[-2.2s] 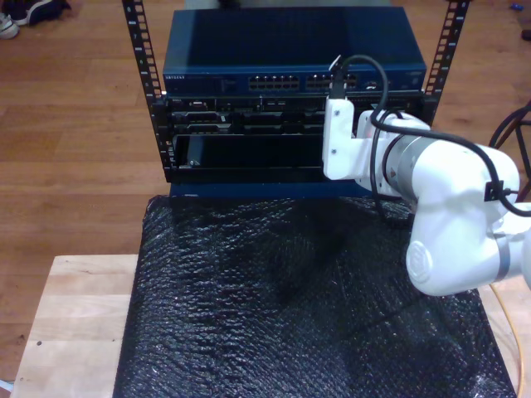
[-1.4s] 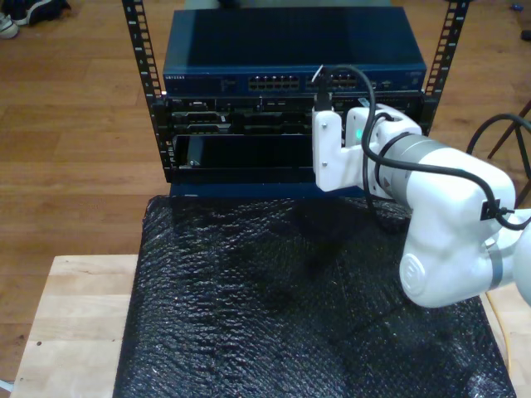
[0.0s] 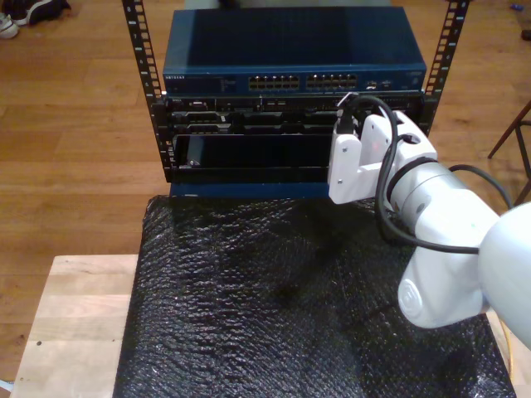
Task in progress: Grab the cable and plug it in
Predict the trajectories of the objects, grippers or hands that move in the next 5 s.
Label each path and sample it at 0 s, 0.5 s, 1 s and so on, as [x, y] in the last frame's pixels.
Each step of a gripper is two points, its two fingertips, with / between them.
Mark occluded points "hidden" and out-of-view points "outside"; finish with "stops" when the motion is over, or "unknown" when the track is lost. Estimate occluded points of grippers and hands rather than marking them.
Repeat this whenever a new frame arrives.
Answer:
yellow ethernet cable: [451, 235] [448, 229] [447, 226] [443, 226] [440, 224] [439, 220] stops
robot's right gripper: [358, 121]/[358, 115] [357, 109]/[358, 103] [363, 98]/[364, 92] [363, 105]/[365, 100] [355, 107]/[355, 103] [369, 101]/[370, 97] [363, 97]/[364, 93] [359, 96]/[360, 92] [358, 95]/[359, 91] [365, 96]/[366, 92] [364, 99]/[365, 95]

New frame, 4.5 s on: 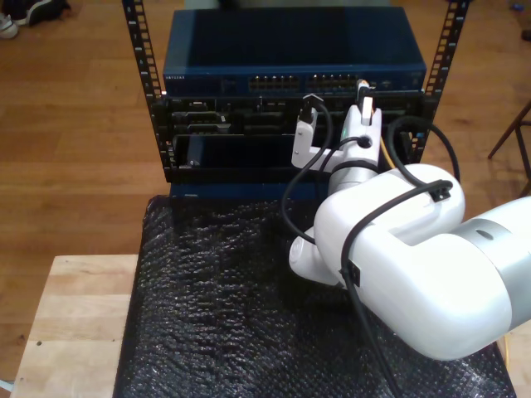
robot's right gripper: [365, 96]/[366, 92] [364, 99]/[365, 95] [360, 97]/[361, 92] [358, 94]/[359, 90] [357, 93]/[358, 88] [360, 91]/[361, 86] [360, 92]/[361, 88] [358, 93]/[359, 88] stops

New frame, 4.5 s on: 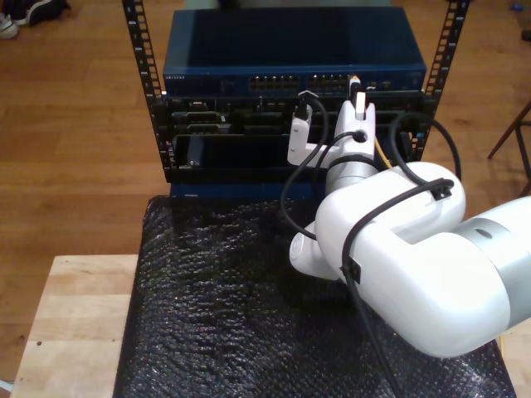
robot's right gripper: [357, 92]/[358, 88] [355, 91]/[356, 87] [356, 89]/[357, 84] [352, 96]/[354, 87] [346, 101]/[348, 89] [355, 98]/[359, 78] [375, 83]/[381, 49] [430, 126]/[429, 82] outside/[518, 128] outside outside

